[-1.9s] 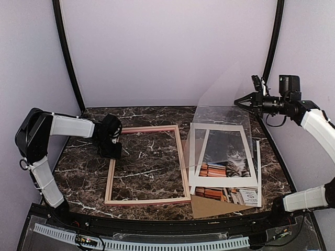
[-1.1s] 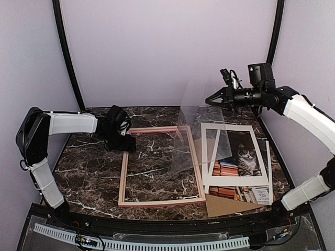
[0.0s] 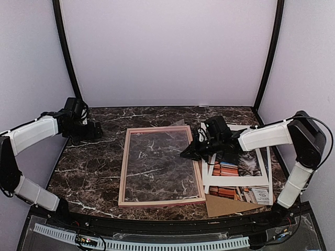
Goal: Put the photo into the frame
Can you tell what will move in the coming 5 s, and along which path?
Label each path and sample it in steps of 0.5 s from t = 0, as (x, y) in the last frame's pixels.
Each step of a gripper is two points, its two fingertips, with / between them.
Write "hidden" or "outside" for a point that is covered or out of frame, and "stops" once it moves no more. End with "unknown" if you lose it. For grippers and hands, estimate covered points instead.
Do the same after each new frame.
robot's left gripper: (85, 138)/(103, 134) (100, 145)/(117, 141) (103, 147)/(120, 143) (105, 151)/(122, 147) (105, 151)/(122, 147) (106, 151)/(122, 147) (107, 153)/(124, 150) (119, 152)/(136, 149) (139, 165)/(156, 164) (141, 166)/(159, 166) (135, 159)/(154, 161)
robot's right gripper: (181, 156)/(181, 156) (181, 153)/(181, 153) (179, 152)/(180, 152) (178, 150)/(178, 150) (179, 149)/(179, 149) (179, 150)/(179, 150) (178, 149)/(179, 150) (177, 152)/(182, 155) (177, 151)/(190, 155) (184, 151)/(197, 153) (187, 158)/(198, 158)

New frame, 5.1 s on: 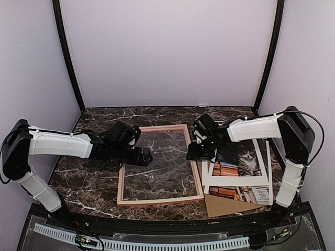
robot's left gripper: (133, 158)/(152, 159) (115, 152)/(135, 154) (108, 154)/(126, 155) (109, 156)/(123, 157) (110, 155)/(124, 156) (111, 153)/(125, 154) (111, 153)/(125, 154) (110, 152)/(125, 154) (109, 152)/(125, 153) (109, 150)/(125, 151) (109, 153)/(122, 154)
robot's right gripper: (187, 158)/(197, 158) (188, 162)/(195, 161) (186, 165)/(192, 163) (185, 158)/(195, 157) (181, 142)/(191, 141) (182, 141)/(190, 140) (183, 142)/(190, 141) (183, 143)/(189, 143) (183, 142)/(193, 141) (183, 155)/(194, 154) (187, 170)/(198, 168)

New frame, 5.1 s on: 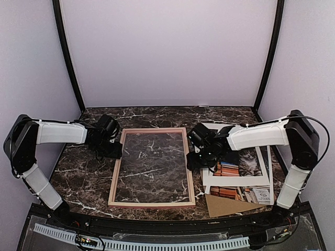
wooden picture frame: (153, 166) (146, 165) (143, 165) stops
clear plastic sheet: (153, 166) (146, 165) (143, 165) stops
white mat border: (231, 154) (231, 154) (231, 154) (231, 154) (229, 154) (227, 154) (227, 154) (227, 154) (226, 152) (225, 150) (224, 149)
robot's left gripper: (109, 154)/(121, 155) (101, 154)/(112, 154) (103, 137)/(120, 134) (144, 139)/(161, 139) (180, 150)/(196, 153) (196, 163)/(209, 166) (196, 163)/(209, 165) (195, 163)/(208, 165) (194, 163)/(207, 165) stops
robot's right gripper: (188, 167)/(200, 166) (218, 149)/(232, 151) (250, 141)/(263, 146) (257, 146)/(267, 152) (254, 149)/(262, 154) (253, 152)/(257, 155) (251, 154)/(254, 157) (254, 154)/(260, 158) (253, 153)/(257, 156) (251, 154)/(254, 157) (247, 154)/(252, 158)

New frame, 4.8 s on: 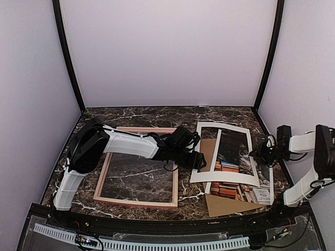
white mat border: (225, 150) (223, 148) (222, 148) (222, 148) (224, 139) (223, 134) (221, 134) (214, 144) (207, 153) (179, 158) (144, 162)
robot's left gripper: (192, 164)/(205, 165) (192, 164)/(205, 165) (192, 164)/(205, 165) (189, 164)/(204, 167) (185, 146)/(200, 148) (185, 141)/(198, 139) (191, 134)/(200, 128) (192, 131)/(196, 127) (192, 134)/(192, 133) (142, 135)/(142, 135) (116, 149)/(116, 149)
robot's right gripper: (250, 154)/(254, 158) (244, 156)/(250, 159) (243, 159)/(247, 160) (248, 154)/(250, 154) (250, 152)/(252, 152) (250, 148)/(251, 148) (247, 148)/(248, 148) (246, 148)/(247, 148) (241, 145)/(249, 146) (235, 137)/(246, 140) (232, 140)/(243, 143)

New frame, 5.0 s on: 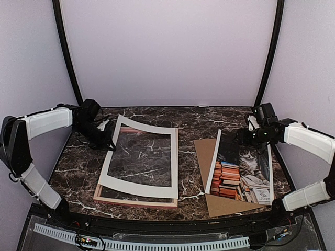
cat and books photo: (242, 166) (242, 166) (242, 166) (242, 166) (242, 166) (242, 166) (242, 166) (242, 166) (241, 166) (237, 166) (233, 166)
robot's left gripper: (115, 150)/(116, 150) (112, 154)/(112, 154) (112, 158)/(112, 158) (112, 156)/(112, 156) (112, 156)/(112, 156) (113, 159)/(115, 159) (110, 159)/(118, 158) (106, 154)/(120, 153) (148, 145)/(163, 147) (195, 160)/(209, 165) (199, 166)/(213, 170)
robot's right gripper: (232, 141)/(243, 144) (233, 145)/(243, 147) (232, 144)/(243, 147) (231, 144)/(244, 147) (231, 144)/(243, 147) (231, 145)/(243, 148) (231, 145)/(243, 148) (235, 146)/(249, 148) (260, 145)/(275, 152) (262, 152)/(273, 162) (253, 148)/(262, 157)

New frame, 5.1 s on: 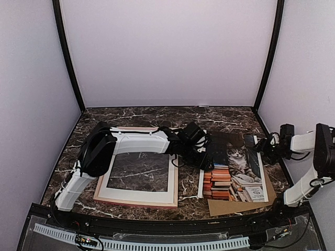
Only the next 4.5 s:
cat and books photo: (232, 166) (229, 166) (229, 166) (229, 166) (229, 165) (229, 163) (228, 160) (226, 159) (215, 159) (208, 157)
robot's left gripper: (199, 165)/(213, 169) (197, 165)/(209, 167) (197, 165)/(209, 167) (197, 165)/(209, 167) (198, 165)/(209, 167) (198, 165)/(209, 167) (198, 165)/(210, 167) (193, 158)/(208, 162) (206, 145)/(222, 145) (214, 151)/(229, 150)
robot's right gripper: (252, 148)/(260, 157) (251, 151)/(258, 157) (253, 152)/(259, 157) (250, 151)/(259, 157) (248, 148)/(257, 154) (251, 148)/(256, 151) (254, 147)/(254, 147) (254, 134)/(254, 134) (235, 131)/(236, 132) (222, 130)/(222, 130)

